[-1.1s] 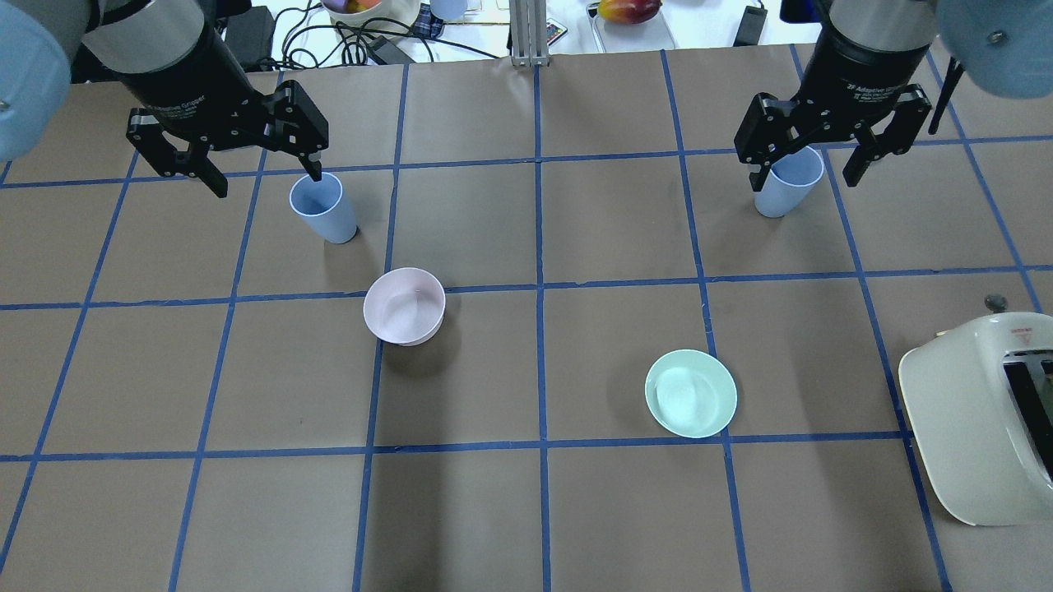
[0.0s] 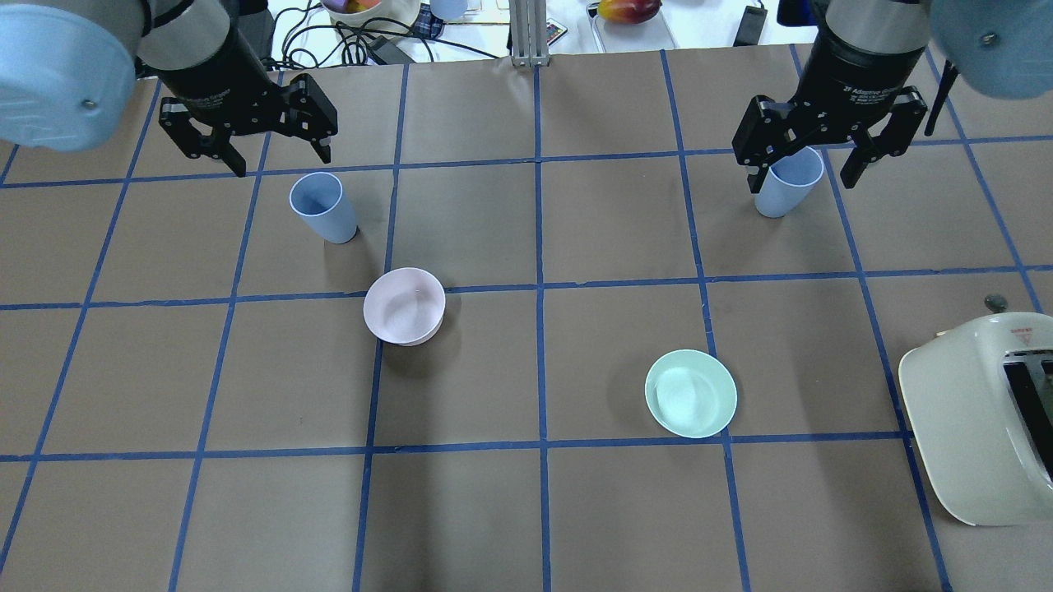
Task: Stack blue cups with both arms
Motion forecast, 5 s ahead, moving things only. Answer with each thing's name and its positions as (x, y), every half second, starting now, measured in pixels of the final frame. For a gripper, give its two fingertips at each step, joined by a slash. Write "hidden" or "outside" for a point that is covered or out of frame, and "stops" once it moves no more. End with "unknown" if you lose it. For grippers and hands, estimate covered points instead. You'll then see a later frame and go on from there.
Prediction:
blue cup: (324, 207) (324, 207) (324, 207) (325, 208) (330, 208) (387, 206) (454, 208) (495, 212) (525, 214) stops
blue cup: (788, 181) (788, 181) (788, 181) (788, 181) (788, 181) (788, 181) (790, 180) (798, 177) (795, 170) (741, 165) (654, 167)
robot's left gripper: (248, 170)/(325, 157) (293, 182)/(356, 175) (315, 188)/(370, 183) (324, 194)/(371, 192) (348, 196)/(352, 196) (395, 181)/(398, 181) (486, 198)/(489, 198) (536, 203)/(539, 203) (545, 210)/(552, 209) (506, 185)/(555, 174) (426, 180)/(495, 169)
robot's right gripper: (755, 187)/(840, 183) (758, 161)/(841, 157) (781, 125)/(853, 120) (816, 141)/(880, 136) (807, 156)/(867, 152) (801, 173)/(857, 169) (805, 191)/(842, 189) (823, 194)/(828, 194) (825, 175)/(831, 175) (775, 170)/(781, 171) (675, 179)/(680, 180)

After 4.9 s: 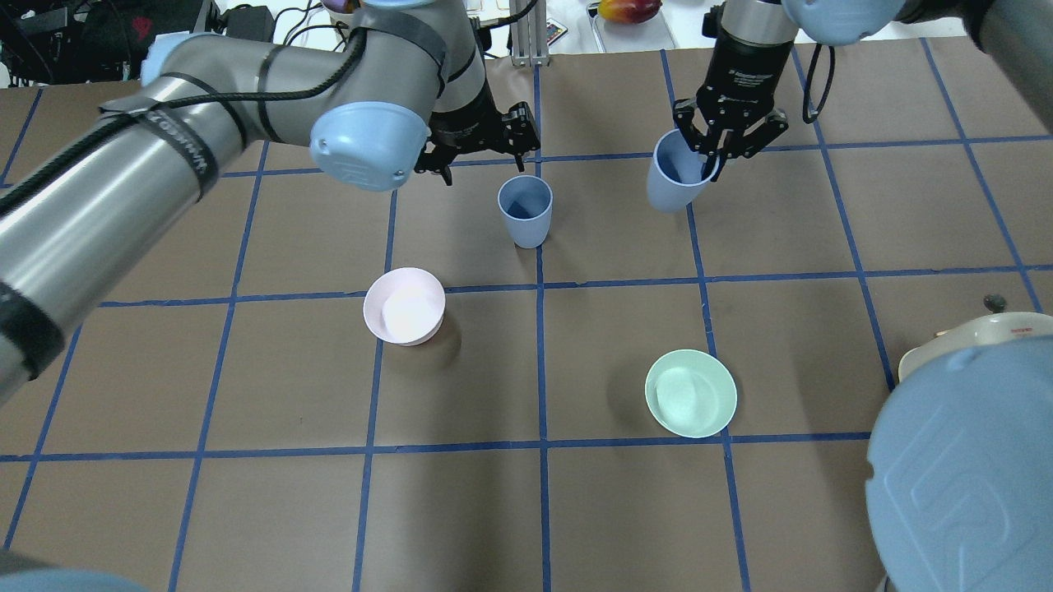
blue cup: (680, 169) (595, 162) (546, 158) (526, 164) (526, 185) stops
robot's left gripper: (452, 178)/(517, 165) (351, 189)/(428, 187) (283, 220)/(365, 219) (275, 215)/(357, 213) (262, 212)/(346, 208) (257, 212)/(341, 207) (256, 212)/(341, 207) (254, 213)/(339, 208) (252, 209)/(338, 205) (253, 208)/(339, 203) (253, 199)/(339, 194)
robot's right gripper: (705, 178)/(711, 178) (621, 172)/(626, 174) (570, 168)/(575, 169) (550, 175)/(555, 177) (546, 183)/(551, 185) (523, 162)/(566, 179) (575, 124)/(641, 136) (673, 115)/(748, 119) (723, 160)/(806, 165) (730, 180)/(816, 185) (733, 181)/(819, 186)

